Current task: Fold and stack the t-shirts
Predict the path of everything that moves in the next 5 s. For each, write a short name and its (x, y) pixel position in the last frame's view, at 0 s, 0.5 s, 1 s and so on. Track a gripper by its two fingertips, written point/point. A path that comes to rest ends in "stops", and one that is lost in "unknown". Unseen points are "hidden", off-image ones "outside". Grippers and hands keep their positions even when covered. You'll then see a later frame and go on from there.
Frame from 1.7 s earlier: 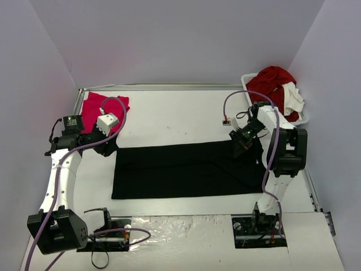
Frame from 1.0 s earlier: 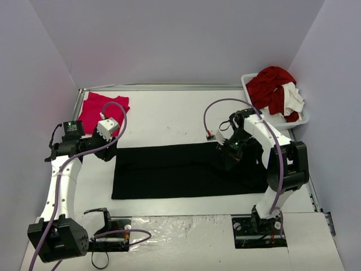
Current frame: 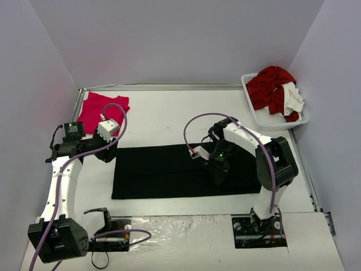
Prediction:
black t-shirt: (188, 169) (189, 170) (189, 170) (189, 169) (188, 166) (176, 158) (168, 152) (165, 149) stops
left gripper: (106, 162)/(115, 156) (106, 161)/(115, 156) (106, 161)/(115, 155) (107, 160)/(116, 154) (106, 159)/(115, 152) (104, 153)/(111, 146) stops
right gripper: (217, 184)/(219, 185) (228, 180)/(230, 181) (238, 176)/(241, 177) (248, 171)/(250, 172) (247, 162)/(250, 163) (234, 142)/(237, 143) (220, 119)/(222, 119) (210, 114)/(213, 114) (206, 112)/(209, 113) stops

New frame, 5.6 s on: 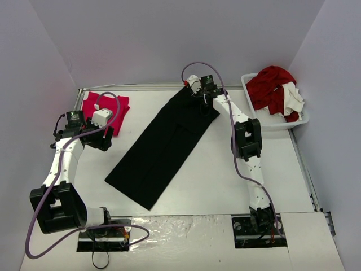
black t-shirt: (163, 147) (163, 147) (163, 147) (163, 147) (164, 145) (170, 142) (177, 141) (180, 141) (180, 141) (180, 141) (178, 138)
right gripper: (202, 111)/(206, 112) (202, 112)/(206, 113) (202, 113)/(207, 115) (200, 125)/(205, 128) (192, 144)/(195, 145) (200, 134)/(203, 135) (211, 129)/(214, 129) (213, 123)/(216, 123) (209, 116)/(212, 117) (207, 114)/(210, 115) (197, 117)/(201, 118)

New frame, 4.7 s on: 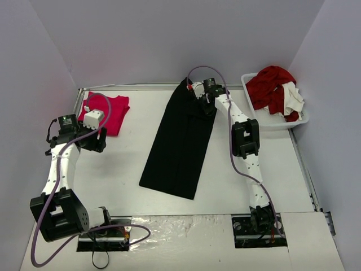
black t-shirt: (180, 141) (177, 137) (175, 135) (175, 141) (175, 143) (175, 143) (175, 143) (175, 143) (174, 142) (172, 140) (171, 139)
left gripper: (99, 152)/(105, 146) (99, 154)/(104, 149) (99, 155)/(104, 150) (102, 154)/(108, 148) (115, 149)/(124, 141) (142, 122)/(151, 114) (160, 108)/(166, 103) (170, 105)/(174, 102) (169, 104)/(172, 101) (165, 102)/(169, 99) (162, 98)/(166, 95)
right gripper: (206, 114)/(209, 115) (193, 118)/(197, 119) (184, 123)/(187, 124) (191, 127)/(197, 131) (203, 125)/(218, 138) (228, 151)/(233, 154) (234, 164)/(236, 164) (234, 167)/(236, 167) stops

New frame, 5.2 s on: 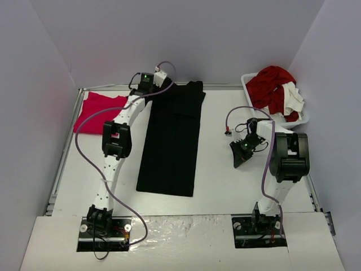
black t-shirt: (171, 139) (171, 139) (171, 139) (171, 141) (176, 143) (181, 143) stops
left gripper: (160, 97)/(165, 93) (124, 103)/(130, 99) (127, 140)/(133, 136) (125, 138)/(132, 134) (123, 138)/(131, 133) (126, 143)/(132, 134) (135, 159)/(138, 141) (145, 175)/(143, 147) (155, 194)/(156, 162) (169, 204)/(174, 175) (171, 200)/(174, 182)
right gripper: (234, 167)/(236, 168) (210, 159)/(212, 159) (191, 178)/(193, 179) (188, 181)/(191, 182) (199, 183)/(201, 183) (208, 176)/(211, 179) (213, 158)/(220, 167) (219, 139)/(228, 155) (229, 131)/(236, 152) (241, 130)/(245, 152) (240, 132)/(245, 153)

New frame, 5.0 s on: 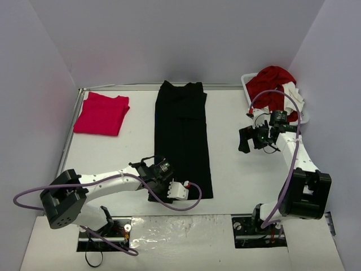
black t-shirt: (182, 143) (182, 143) (182, 142) (182, 142) (181, 141) (181, 141) (181, 140) (181, 138) (181, 136) (181, 134) (181, 131)
left gripper: (171, 200)/(175, 182) (166, 196)/(169, 184) (161, 193)/(164, 186) (157, 190)/(159, 188) (156, 187)/(159, 185) (156, 185)/(160, 183) (156, 183)/(160, 181) (156, 181)/(159, 180) (154, 180)/(158, 179) (153, 179)/(156, 177) (153, 174)/(157, 172)
right gripper: (240, 131)/(245, 153) (237, 139)/(244, 156) (233, 147)/(243, 158) (224, 161)/(237, 168) (209, 180)/(219, 186) (196, 195)/(207, 200) (190, 201)/(203, 203) (191, 198)/(202, 197) (198, 189)/(206, 189) (204, 180)/(209, 181) (208, 165)/(211, 166)

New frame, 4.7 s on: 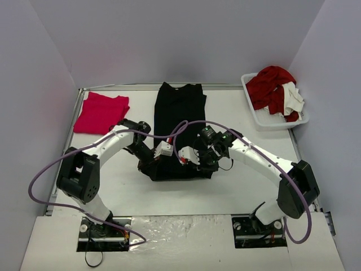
black t-shirt: (181, 133) (181, 130) (181, 127) (181, 124) (181, 122) stops
left gripper: (152, 178)/(156, 177) (154, 167)/(157, 166) (155, 150)/(159, 149) (155, 139)/(159, 137) (155, 133)/(159, 131) (155, 131)/(163, 125) (160, 145)/(166, 128) (169, 163)/(165, 137) (171, 170)/(167, 143) (170, 163)/(167, 146) (166, 158)/(166, 154)
right gripper: (208, 176)/(211, 177) (207, 158)/(211, 158) (206, 144)/(209, 145) (205, 132)/(208, 132) (204, 126)/(207, 127) (198, 120)/(206, 124) (196, 124)/(209, 133) (201, 137)/(216, 148) (201, 147)/(212, 159) stops

